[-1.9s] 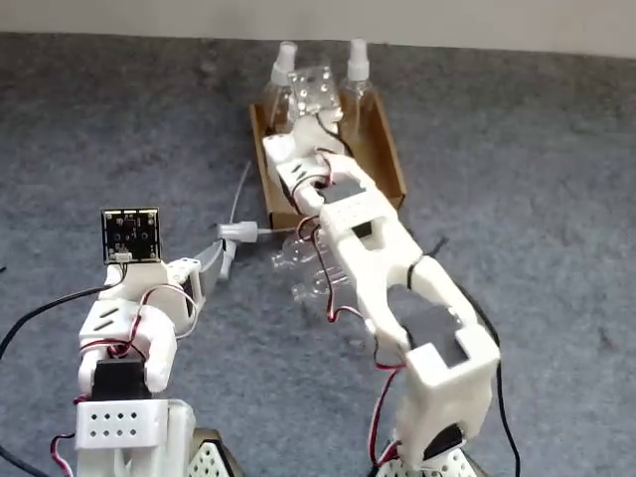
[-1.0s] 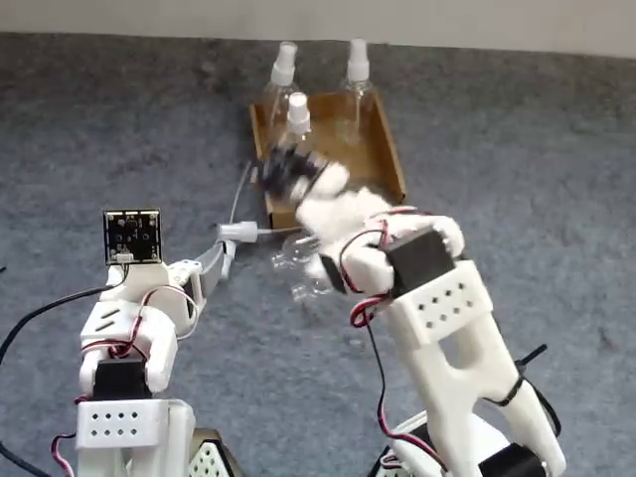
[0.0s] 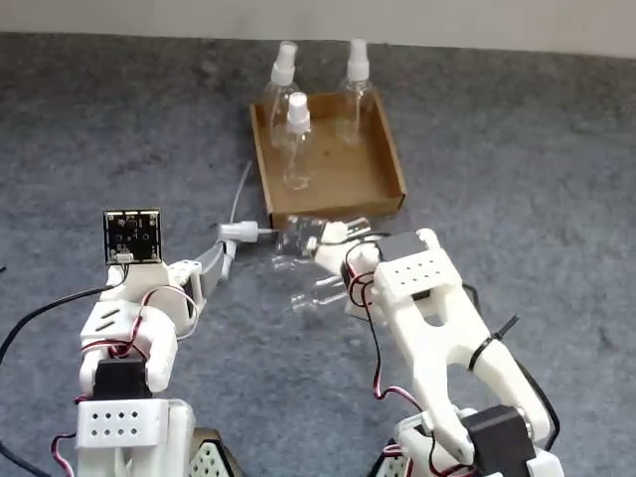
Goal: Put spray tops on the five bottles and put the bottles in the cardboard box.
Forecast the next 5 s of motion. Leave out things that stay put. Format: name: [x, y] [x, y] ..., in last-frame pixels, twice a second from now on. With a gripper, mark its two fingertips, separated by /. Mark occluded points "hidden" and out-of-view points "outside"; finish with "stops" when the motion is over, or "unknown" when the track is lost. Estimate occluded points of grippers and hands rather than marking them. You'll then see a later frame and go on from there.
clear plastic bottle: [342, 285] [342, 287] [339, 285] [337, 289] [385, 285] [452, 276] [526, 288] [532, 283] hidden hidden hidden
right gripper: [352, 314]/[366, 252] [345, 308]/[371, 257] [332, 313]/[351, 258] [329, 316]/[341, 268] [375, 312]/[391, 270] [435, 306]/[461, 266] [504, 302]/[543, 279] [506, 291]/[548, 281] [501, 285]/[544, 281] [487, 294]/[530, 288] [478, 311]/[520, 295]

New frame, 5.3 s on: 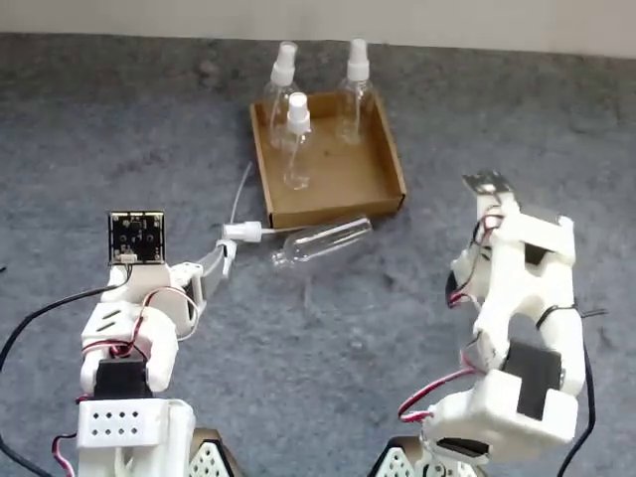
white spray top with tube: [232, 238] [230, 238] [229, 238] [205, 236] [188, 237] [171, 238] [171, 244] [174, 248] [175, 249] [175, 249] hidden
left gripper: [156, 238]/[226, 246] [180, 246]/[229, 253] [204, 254]/[232, 259] [187, 259]/[214, 265] [174, 260]/[201, 265] [160, 261]/[188, 264] [175, 279]/[200, 275] [137, 287]/[162, 286] [155, 265]/[177, 273] [184, 253]/[196, 283] [190, 259]/[196, 285]
right gripper: [471, 310]/[512, 290] [429, 321]/[469, 298] [388, 332]/[425, 306] stops

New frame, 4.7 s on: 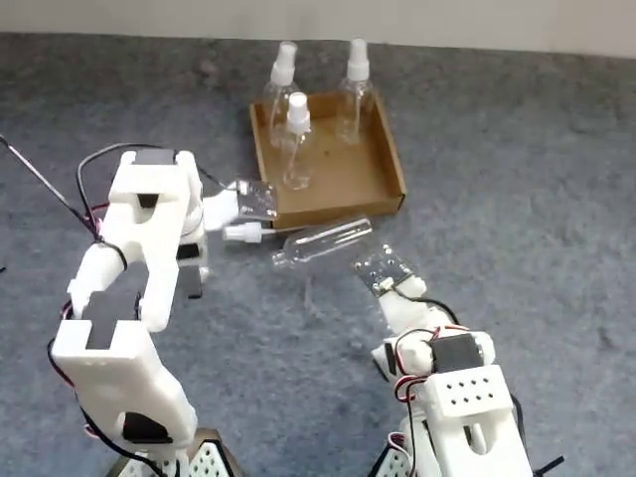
clear plastic bottle: [403, 318] [403, 318] [403, 318] [403, 318] [403, 318] [403, 318] [403, 318] [403, 318] [338, 300] [279, 292] [267, 306]
white spray top with tube: [175, 249] hidden hidden [177, 258] [217, 273] [220, 272] [220, 277] [193, 276] [170, 231] [177, 221] [162, 219]
left gripper: [189, 256]/[195, 296] [191, 260]/[197, 278] [183, 254]/[199, 267] [179, 230]/[199, 241] [187, 250]/[225, 244] [197, 238]/[225, 236] [199, 243]/[223, 241] [187, 233]/[212, 233] [152, 182]/[182, 173] [137, 195]/[172, 185] [114, 207]/[146, 198]
right gripper: [384, 333]/[421, 307] [384, 333]/[421, 307] [384, 333]/[421, 307] [384, 333]/[421, 307] [384, 333]/[421, 307] [384, 333]/[421, 307] [384, 333]/[421, 307] [384, 333]/[421, 307] [322, 306]/[356, 272] [256, 312]/[281, 257] [240, 318]/[272, 273]

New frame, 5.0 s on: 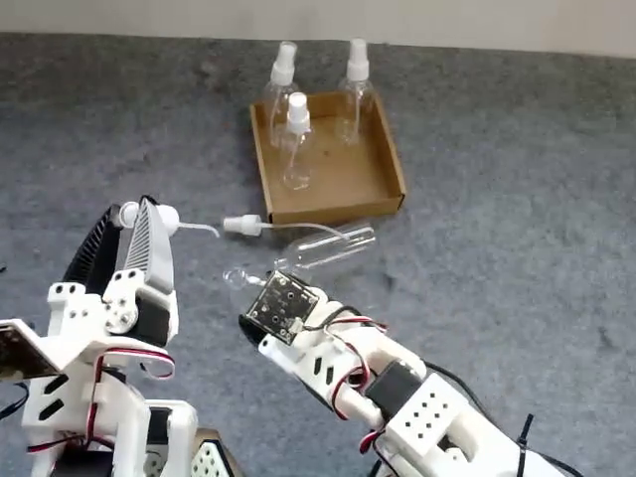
clear plastic bottle: [267, 306] [290, 270] [287, 265] [269, 272] [269, 272] [270, 274] [272, 278] [277, 278] [285, 279] [293, 279] [298, 268]
white spray top with tube: [162, 219] [176, 219] [195, 217] [181, 226] [180, 221] [182, 216] [184, 210] [203, 212] [234, 218] [265, 225] [275, 218]
left gripper: [114, 207]/[146, 198] [130, 203]/[162, 196] [152, 197]/[185, 192] [132, 207]/[165, 202] [129, 201]/[161, 195] [131, 193]/[163, 187] [134, 185]/[165, 179] [159, 188]/[190, 183] [200, 194]/[231, 191] [241, 200]/[272, 199] [228, 204]/[284, 206]
right gripper: [240, 318]/[272, 273] [260, 276]/[301, 242] [259, 271]/[297, 238] [238, 279]/[276, 243] [237, 278]/[276, 243] [239, 281]/[277, 245] [241, 285]/[279, 249] [245, 286]/[283, 248] [252, 285]/[290, 246] [258, 284]/[296, 244] [266, 268]/[310, 236]

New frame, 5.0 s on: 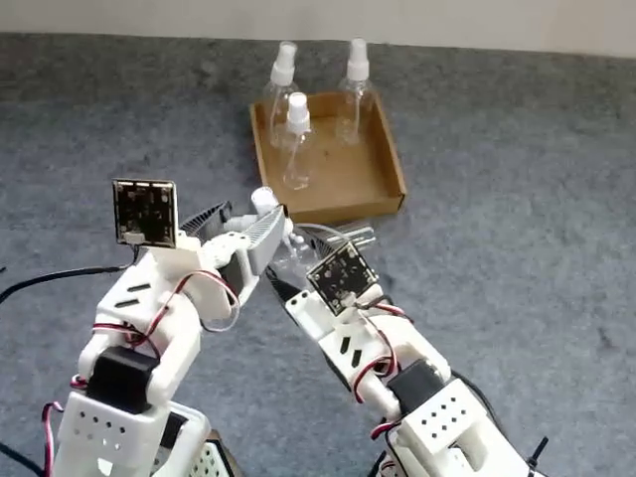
clear plastic bottle: [298, 268] [297, 261] [307, 259] [316, 256] [332, 218] [304, 193] [298, 216] [309, 223] [334, 166] [353, 136] [358, 134]
white spray top with tube: [275, 218] [282, 213] [292, 210] [303, 206] [324, 162] [300, 129] [290, 163] [311, 177] [338, 119] [360, 95] [364, 97]
left gripper: [228, 204]/[284, 206] [158, 194]/[217, 185] [159, 194]/[216, 187] [160, 195]/[216, 190] [190, 215]/[251, 217] [245, 242]/[321, 287] [248, 230]/[310, 280] [249, 229]/[313, 280] [214, 221]/[277, 245] [194, 217]/[250, 227] [194, 217]/[250, 227]
right gripper: [266, 268]/[310, 236] [268, 261]/[315, 233] [279, 260]/[326, 231] [290, 258]/[337, 230] [300, 212]/[352, 192] [272, 197]/[326, 174] [269, 224]/[322, 200] [280, 233]/[333, 209] [311, 176]/[362, 158] [329, 138]/[377, 126] [333, 133]/[381, 124]

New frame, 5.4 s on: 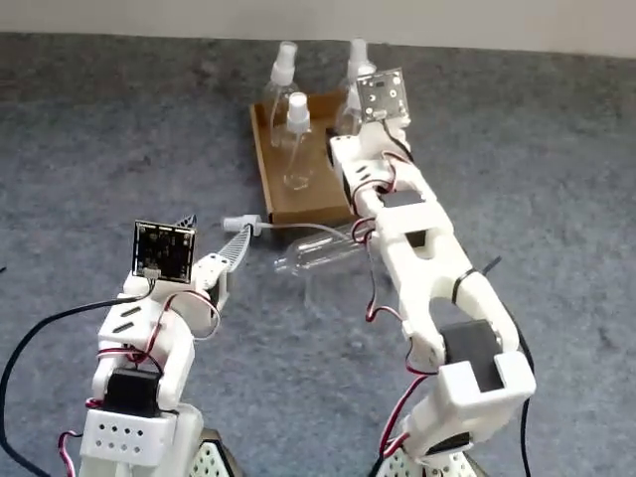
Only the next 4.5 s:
right gripper: [329, 133]/[378, 125] [328, 138]/[378, 130] [330, 138]/[379, 132] [334, 136]/[388, 131] [338, 137]/[396, 130] [338, 137]/[405, 128] [340, 124]/[418, 116] [333, 171]/[408, 152] [326, 227]/[395, 195] [320, 268]/[386, 227]

